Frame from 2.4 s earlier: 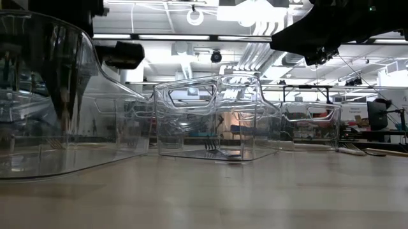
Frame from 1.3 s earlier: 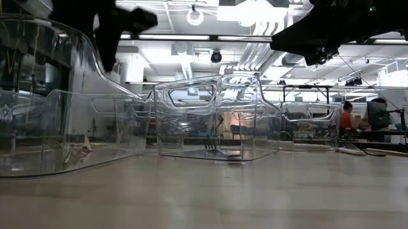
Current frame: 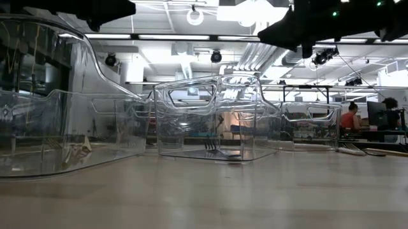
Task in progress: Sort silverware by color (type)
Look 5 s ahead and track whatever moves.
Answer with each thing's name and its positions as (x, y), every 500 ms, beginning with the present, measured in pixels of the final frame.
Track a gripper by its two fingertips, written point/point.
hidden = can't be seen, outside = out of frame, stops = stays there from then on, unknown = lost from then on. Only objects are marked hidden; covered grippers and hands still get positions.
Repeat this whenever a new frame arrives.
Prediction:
robot's left gripper: (135, 10)/(135, 7) (136, 11)/(136, 8) (136, 13)/(137, 10) (136, 14)/(137, 10) (125, 57)/(128, 56) (104, 97)/(107, 95) (86, 115)/(90, 113) (84, 131)/(89, 129) (85, 137)/(90, 136) (82, 138)/(86, 137) (89, 123)/(94, 121)
robot's right gripper: (259, 35)/(261, 39) (256, 35)/(257, 40) (256, 16)/(257, 21) (256, 19)/(257, 23) stops

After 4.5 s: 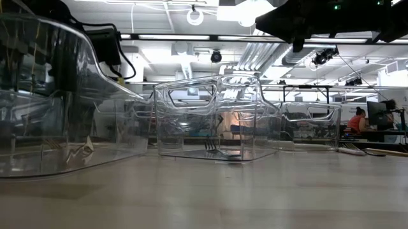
gold fork: (69, 146) (69, 146) (69, 146) (69, 146) (70, 146) (71, 146) (75, 132) (99, 81) (137, 27) (135, 29) (135, 31)
robot's left gripper: (82, 138)/(86, 137) (89, 123)/(94, 121) (78, 129)/(83, 128) (75, 140)/(81, 139) (81, 140)/(86, 140) (77, 149)/(82, 149) (75, 145)/(76, 145) (106, 77)/(106, 77) (142, 15)/(142, 15) (138, 13)/(138, 13) (138, 14)/(138, 14)

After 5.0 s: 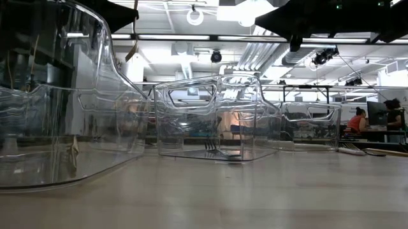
gold fork: (135, 31) (134, 26) (133, 22) (46, 31) (61, 51) (42, 97) (42, 123) (42, 149) (42, 155) stops
robot's left gripper: (138, 14)/(138, 14) (138, 14)/(138, 14) (144, 8)/(143, 7) (58, 29)/(56, 29) (64, 71)/(62, 71) (55, 110)/(54, 111) (67, 124)/(53, 126) (87, 69)/(76, 68) outside outside outside
robot's right gripper: (256, 20)/(256, 21) (256, 23)/(256, 23) (256, 25)/(256, 25) (255, 26)/(255, 26) (255, 26)/(255, 26) (255, 27)/(255, 27) (255, 27)/(255, 27) (255, 27)/(255, 27) (255, 28)/(255, 28) (255, 28)/(255, 28) (279, 73)/(279, 73)

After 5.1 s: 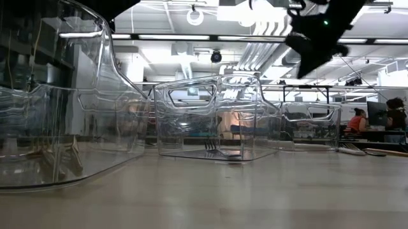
clear plastic bin: (215, 119) (215, 119) (213, 119) (206, 118) stops
clear plastic bin: (304, 126) (303, 126) (300, 126) (287, 126) stops
dark silver fork: (221, 150) (221, 150) (219, 150) (212, 151) stops
white-handled fork: (305, 146) (304, 146) (301, 146) (292, 146) stops
robot's right gripper: (298, 78)/(298, 78) (347, 108)/(347, 108) (333, 117)/(333, 117) (312, 113)/(312, 113) (352, 121)/(352, 121) (359, 133)/(359, 133) (367, 149)/(367, 149) (366, 148)/(366, 148) (364, 148)/(371, 147) (370, 150)/(381, 148) (375, 153)/(380, 153)

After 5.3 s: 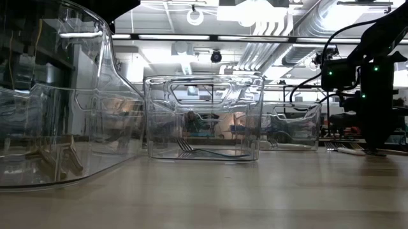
gold fork: (385, 151) (374, 143) (327, 104) (279, 65) (251, 53) (222, 40) (211, 31) (211, 27) (208, 31) (160, 11) (143, 4)
robot's left gripper: (140, 0)/outside (140, 0)/outside (140, 1)/outside (140, 1)/outside (141, 3)/(140, 1) (174, 28)/(173, 16) (209, 38)/(211, 24) (217, 36)/(219, 25) (214, 39)/(214, 39) (167, 20)/(167, 20) (148, 1)/outside
robot's right gripper: (375, 152)/(377, 151) (362, 144)/(362, 144) (316, 97)/(316, 97) (269, 54)/(269, 54) (244, 34)/(244, 34) (212, 9)/(212, 9) (207, 0)/(207, 0) outside outside/(208, 3) (235, 18)/(237, 27) (265, 12)/(265, 23)

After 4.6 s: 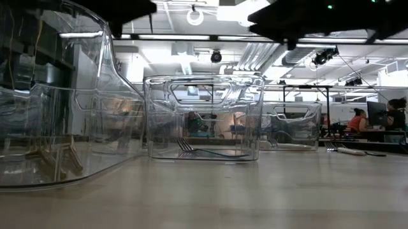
gold fork: (149, 8) (142, 3) (142, 3) hidden (74, 29) (62, 63) (62, 122) (71, 151) (74, 155) stops
robot's left gripper: (157, 11)/(157, 10) (148, 1)/outside (148, 1)/(148, 0) outside (86, 50)/(84, 50) (70, 97)/(67, 98) (66, 131)/(61, 132) (68, 130)/(59, 132) (120, 34)/(118, 34) (130, 1)/(130, 1) (130, 7)/(130, 7)
robot's right gripper: (247, 19)/(249, 28) (265, 12)/(265, 24) (265, 15)/(264, 27) (265, 17)/(264, 28) (265, 16)/(264, 28) (264, 17)/(264, 29) (264, 18)/(264, 29) (264, 18)/(264, 29) (264, 20)/(264, 31) (264, 21)/(264, 32) (262, 27)/(263, 37)

